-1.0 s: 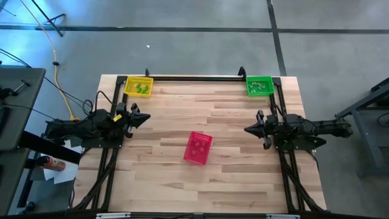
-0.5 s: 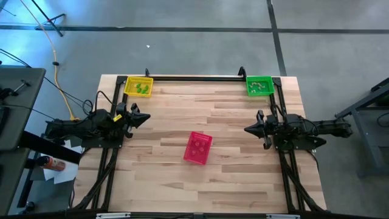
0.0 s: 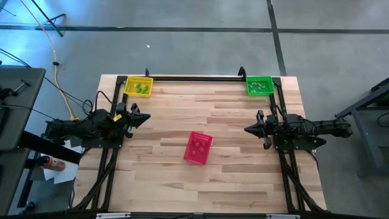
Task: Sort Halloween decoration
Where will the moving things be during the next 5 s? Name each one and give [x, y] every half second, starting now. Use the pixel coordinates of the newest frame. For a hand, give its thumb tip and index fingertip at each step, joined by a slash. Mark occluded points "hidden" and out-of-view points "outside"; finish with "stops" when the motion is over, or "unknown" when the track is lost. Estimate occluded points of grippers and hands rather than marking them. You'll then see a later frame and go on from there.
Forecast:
hand: outside outside outside outside outside [0, 168]/[1, 157] [0, 174]/[1, 164] [0, 175]/[2, 165] stops

